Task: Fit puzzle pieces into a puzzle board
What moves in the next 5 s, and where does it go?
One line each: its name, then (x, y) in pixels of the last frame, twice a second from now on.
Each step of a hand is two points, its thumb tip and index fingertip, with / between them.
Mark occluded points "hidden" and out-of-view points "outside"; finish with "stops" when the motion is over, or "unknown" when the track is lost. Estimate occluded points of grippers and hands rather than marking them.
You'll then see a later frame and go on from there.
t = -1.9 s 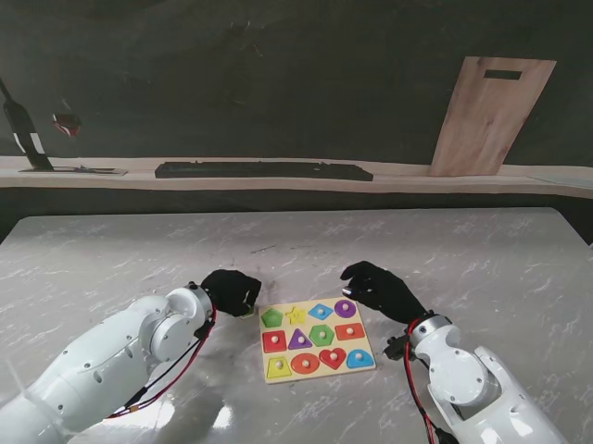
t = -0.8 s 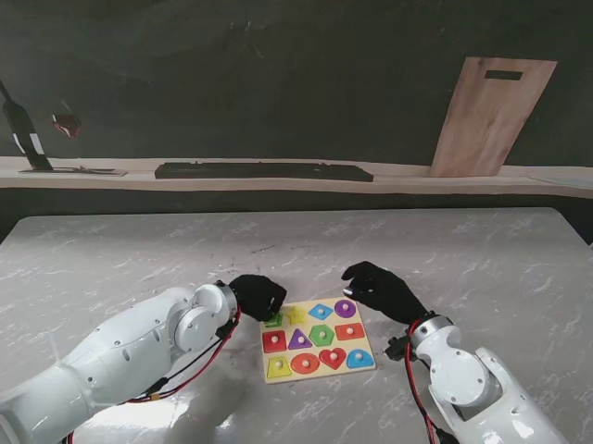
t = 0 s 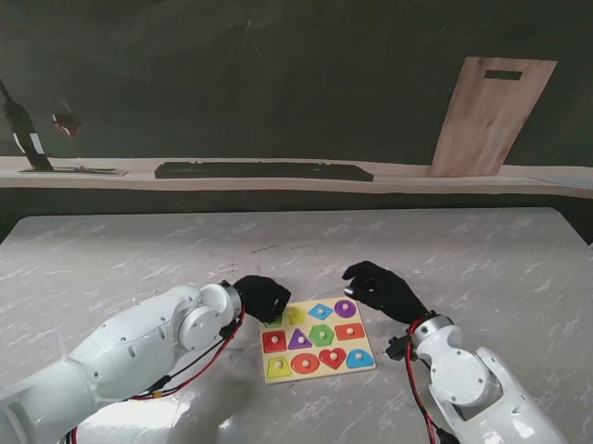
left robot hand: (273, 317)/(280, 312) (273, 317)/(280, 312) (272, 318)/(280, 313) (265, 313)/(273, 303) (258, 308)/(266, 294) (248, 304)/(256, 287) (220, 303)/(226, 287) (206, 304)/(212, 289) stops

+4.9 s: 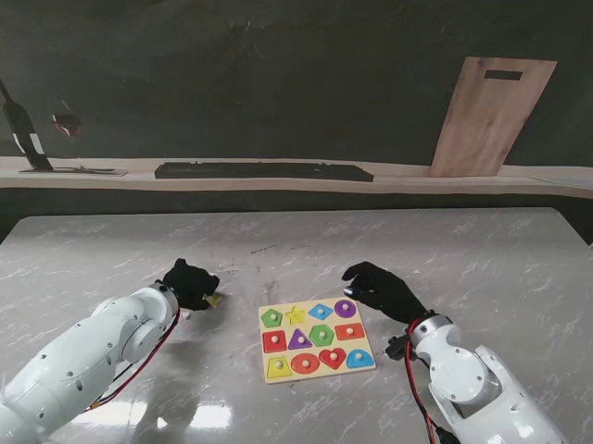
yellow star puzzle piece: (211, 298) (211, 298) (212, 299) (214, 300) (222, 300) (246, 299) (270, 301) (289, 305) (299, 309) stops
left robot hand: (207, 304)/(211, 293) (208, 303)/(212, 294) (209, 302)/(213, 294) (211, 302)/(215, 295) (219, 302)/(223, 294) (241, 299)/(246, 293) (265, 300)/(270, 294) (282, 301)/(288, 296) (292, 307)/(299, 302) (293, 310)/(301, 305) (293, 312)/(300, 307)

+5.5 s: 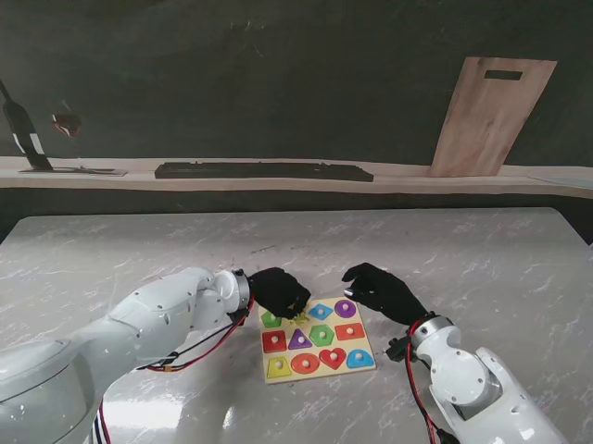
left robot hand: (292, 314)/(299, 309) (292, 314)/(299, 308) (291, 312)/(299, 307) (291, 315)/(297, 307) (291, 319)/(295, 307) (292, 320)/(293, 307) (293, 319)/(290, 305) (291, 316)/(293, 294) (294, 302)/(296, 277) (281, 301)/(283, 271) (257, 312)/(261, 274)
right robot hand: (346, 291)/(343, 279) (346, 291)/(343, 279) (346, 291)/(343, 279) (346, 291)/(343, 279) (346, 291)/(343, 279) (346, 291)/(343, 279) (346, 291)/(343, 279) (347, 291)/(343, 279) (345, 293)/(341, 281) (345, 297)/(343, 283) (348, 311)/(344, 281)

